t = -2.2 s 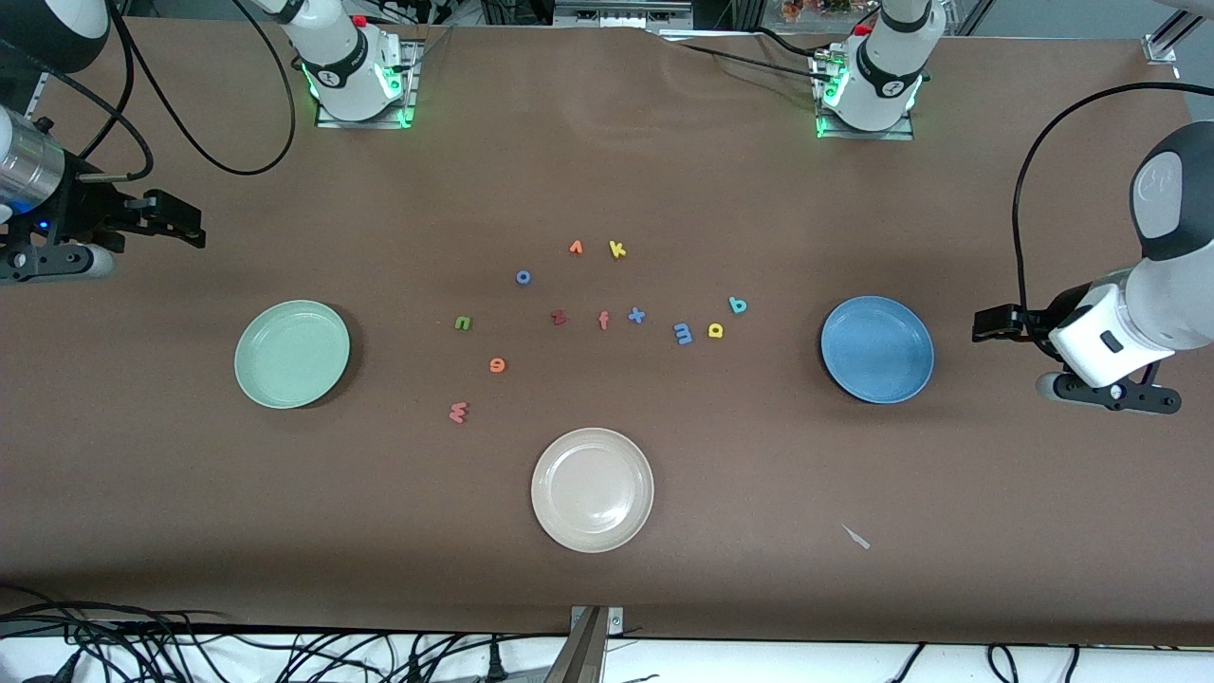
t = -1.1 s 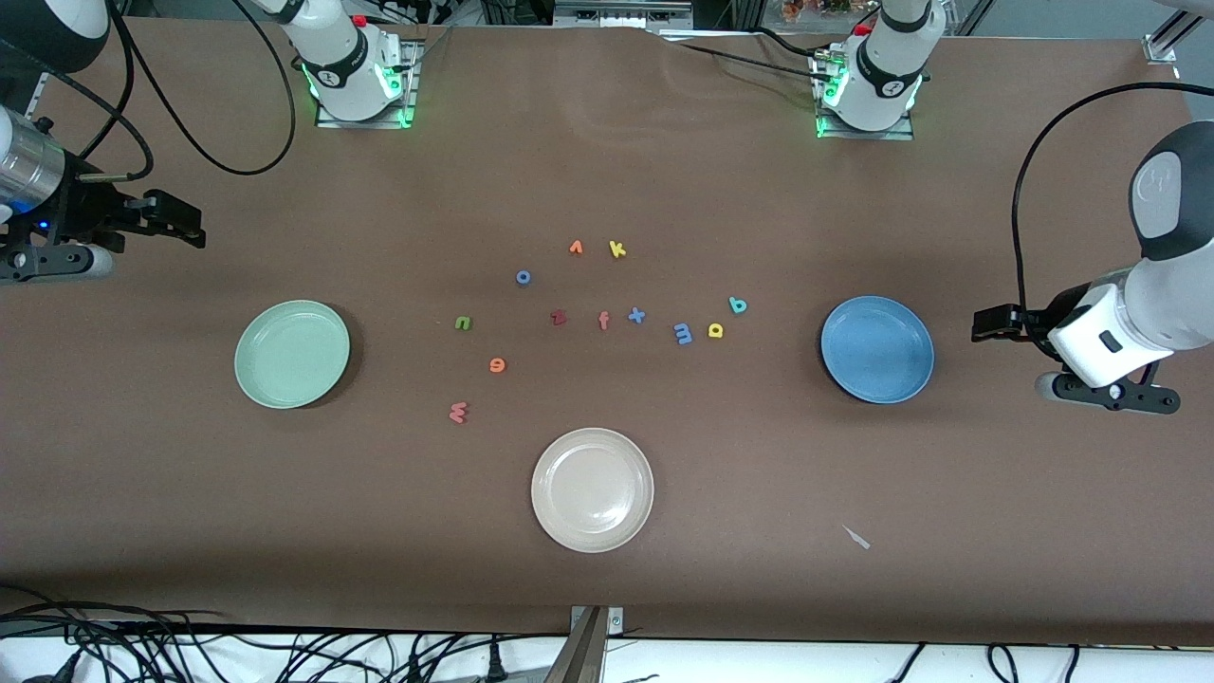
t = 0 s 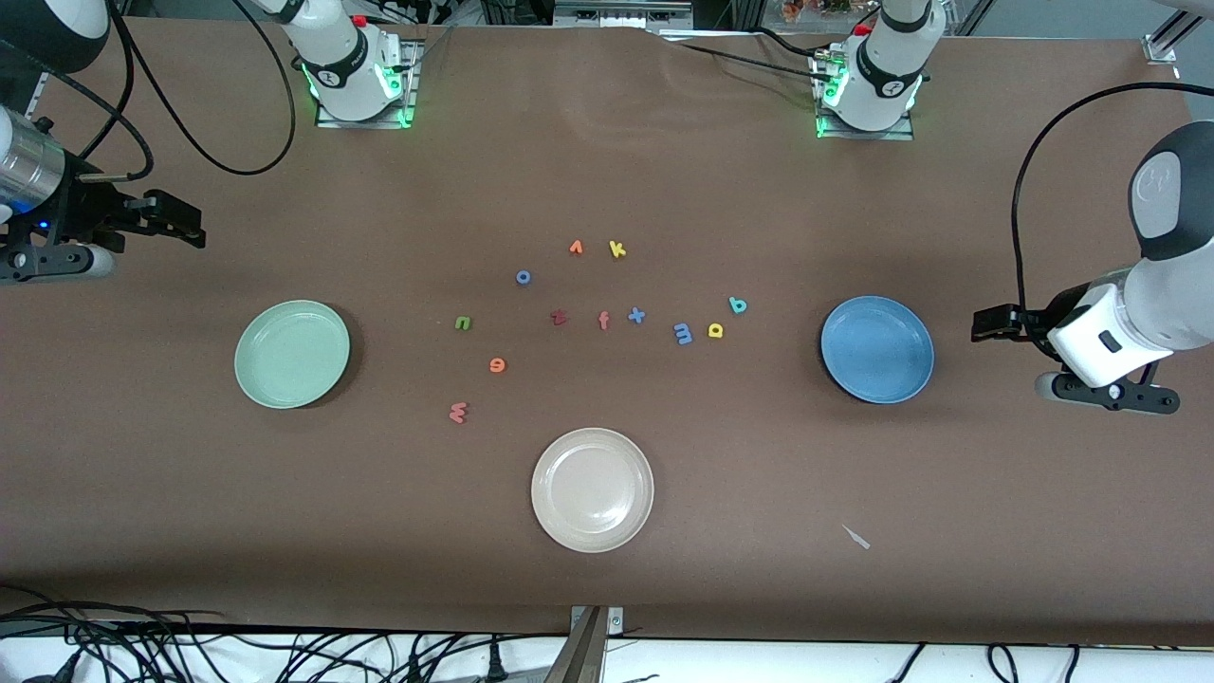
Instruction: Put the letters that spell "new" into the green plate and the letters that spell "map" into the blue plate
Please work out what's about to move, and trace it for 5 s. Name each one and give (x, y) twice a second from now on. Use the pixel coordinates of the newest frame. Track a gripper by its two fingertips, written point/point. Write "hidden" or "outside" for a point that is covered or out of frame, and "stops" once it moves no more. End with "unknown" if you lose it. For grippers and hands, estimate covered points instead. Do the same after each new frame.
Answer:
robot's left gripper: (976, 334)/(1044, 344) (975, 334)/(1043, 345) (975, 335)/(1043, 345) (975, 335)/(1043, 345) (975, 335)/(1043, 345) (974, 335)/(1042, 345) (974, 335)/(1041, 345) (973, 335)/(1040, 345) (973, 336)/(1041, 346) (970, 336)/(1038, 346) (925, 334)/(992, 338)

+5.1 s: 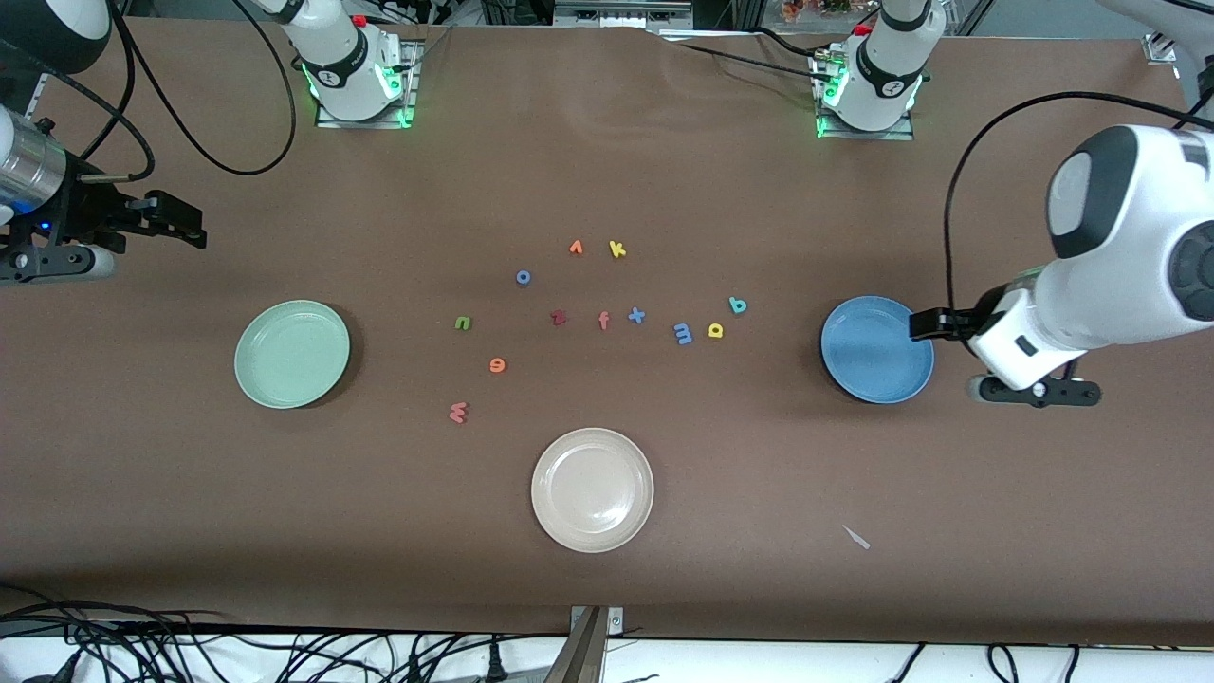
pink-red letter w: (457, 412) (457, 412) (457, 412) (457, 412) (457, 412) (457, 412) (457, 412) (457, 412) (457, 412) (441, 405) (384, 379)
robot's left gripper: (916, 333)/(983, 336) (828, 335)/(887, 324) (760, 326)/(809, 305) (728, 314)/(770, 296) (725, 305)/(762, 290) (719, 298)/(756, 286) (720, 299)/(751, 289) stops
robot's right gripper: (127, 246)/(201, 242) (168, 266)/(239, 257) (263, 322)/(326, 309) (337, 373)/(396, 369) (396, 396)/(448, 400) (414, 398)/(463, 404) (423, 399)/(470, 407) (434, 404)/(469, 411) (452, 411)/(466, 414) (444, 402)/(458, 404) (372, 379)/(388, 379)

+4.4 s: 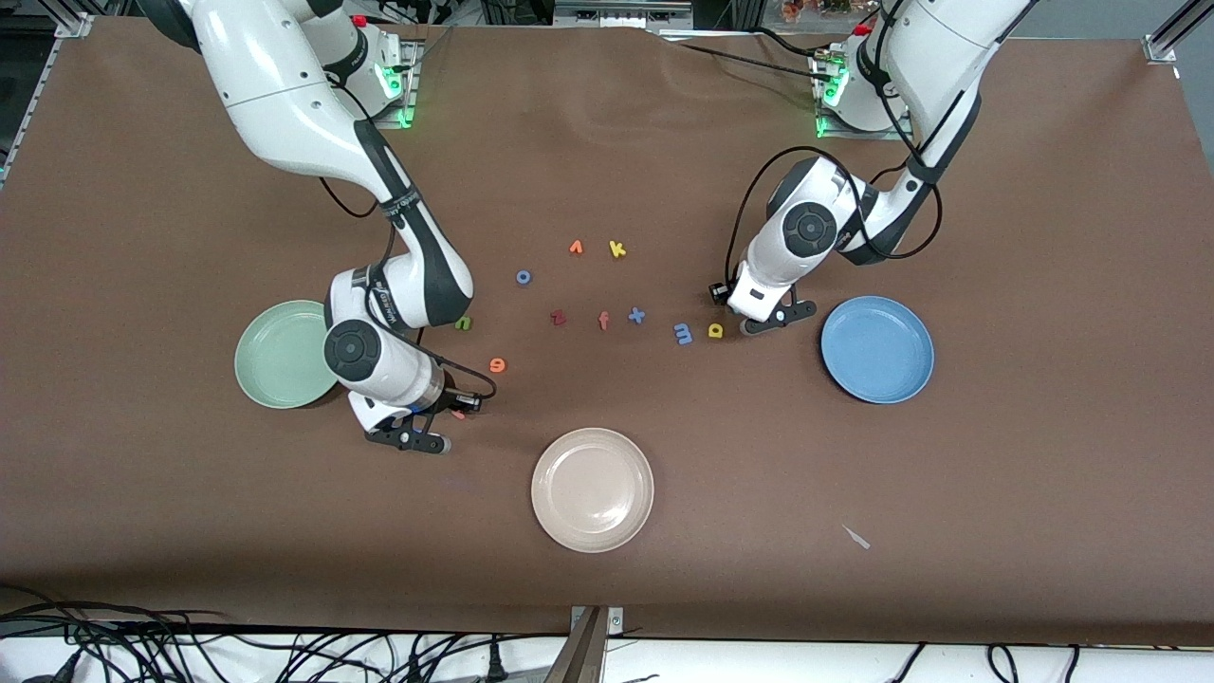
pink-red letter w: (457, 412) (400, 387) (344, 361) (307, 345) hidden hidden hidden (311, 347) stops
robot's left gripper: (721, 301)/(745, 293) (723, 302)/(746, 295) (723, 303)/(746, 296) (728, 304)/(738, 301) (731, 304)/(736, 302) (738, 303)/(743, 301) (810, 321)/(816, 319) (884, 340)/(890, 339) (888, 345)/(902, 343) (814, 345)/(861, 330) (719, 343)/(757, 319)
robot's right gripper: (452, 406)/(466, 408) (399, 389)/(414, 389) (326, 348)/(341, 347) (294, 343)/(309, 340) (287, 341)/(334, 333) (367, 325)/(419, 326) (421, 322)/(469, 332) (434, 322)/(479, 334) (443, 321)/(479, 330) (458, 325)/(471, 328) (428, 330)/(441, 332)

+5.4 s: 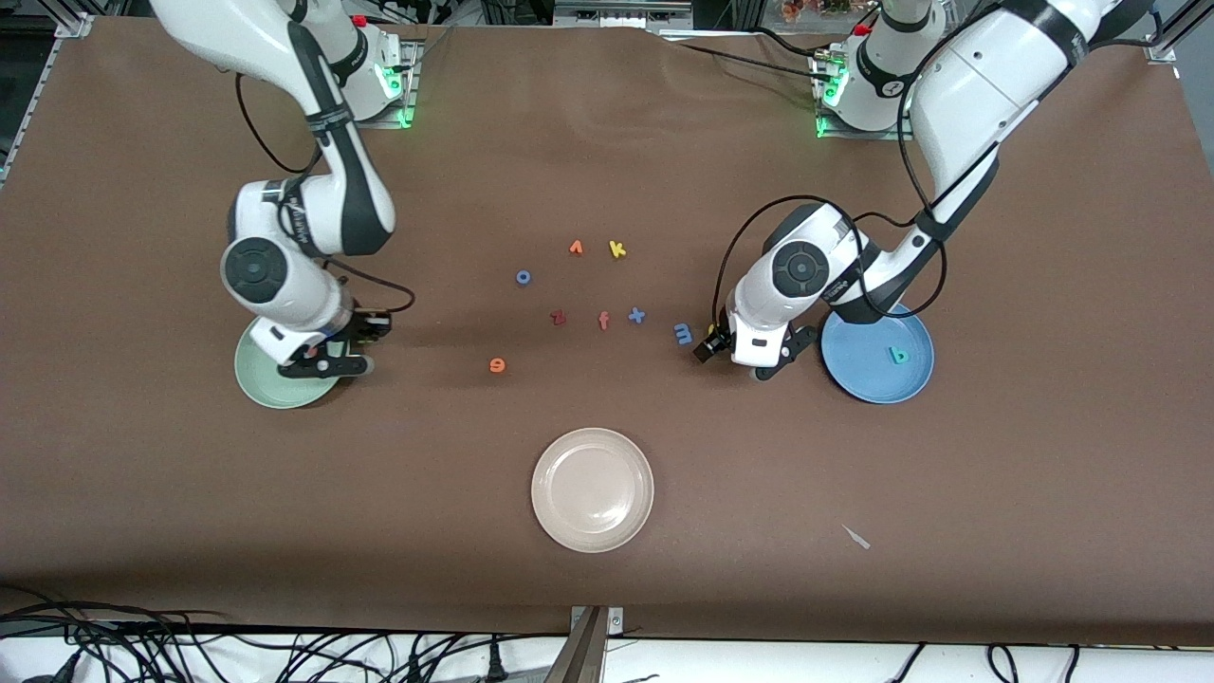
robot's left gripper: (704, 352)/(737, 325) (701, 347)/(729, 323) (699, 342)/(724, 320) (702, 336)/(716, 325) (708, 335)/(720, 325) (768, 329)/(782, 319) (858, 327)/(874, 321) (869, 341)/(889, 333) (815, 338)/(861, 318) (691, 314)/(736, 294) (668, 332)/(708, 316)
robot's right gripper: (362, 336)/(376, 336) (294, 350)/(309, 348) (290, 359)/(339, 350) (371, 355)/(422, 357) (427, 366)/(475, 375) (461, 369)/(507, 382) (479, 364)/(519, 375) (489, 368)/(509, 373) (486, 373)/(499, 376) (432, 367)/(447, 369) (358, 345)/(373, 344)

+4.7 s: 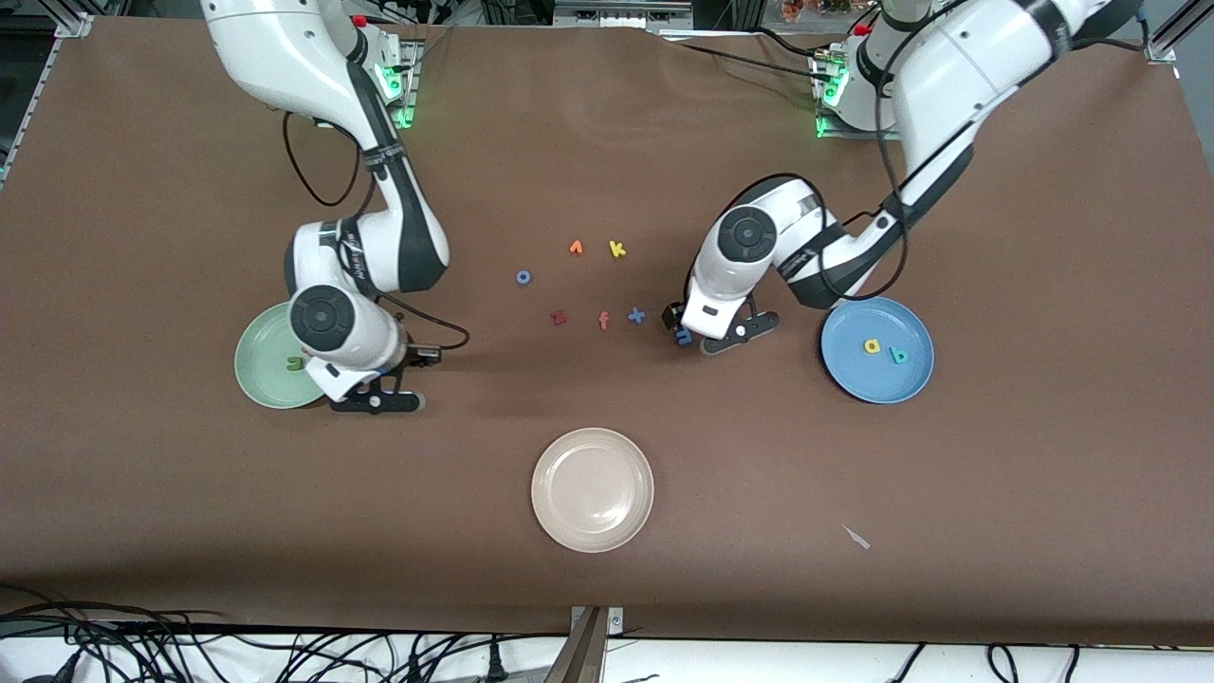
blue letter m: (683, 334) hidden hidden hidden hidden hidden hidden hidden hidden hidden (852, 362)
robot's left gripper: (678, 323)/(723, 305) (667, 332)/(704, 317) (664, 335)/(697, 321) (670, 333)/(687, 326) (683, 334)/(695, 329) (772, 319)/(786, 313) (860, 336)/(875, 331) (849, 357)/(870, 349) (870, 374)/(921, 356) (910, 370)/(972, 351) (945, 358)/(1011, 347)
robot's right gripper: (405, 363)/(420, 363) (328, 340)/(343, 338) (284, 342)/(306, 337) (270, 334)/(324, 322) (281, 313)/(338, 302) (296, 299)/(357, 288) (215, 265)/(284, 257) (153, 216)/(225, 212) (139, 217)/(211, 216) (137, 229)/(209, 228) (133, 233)/(205, 233)

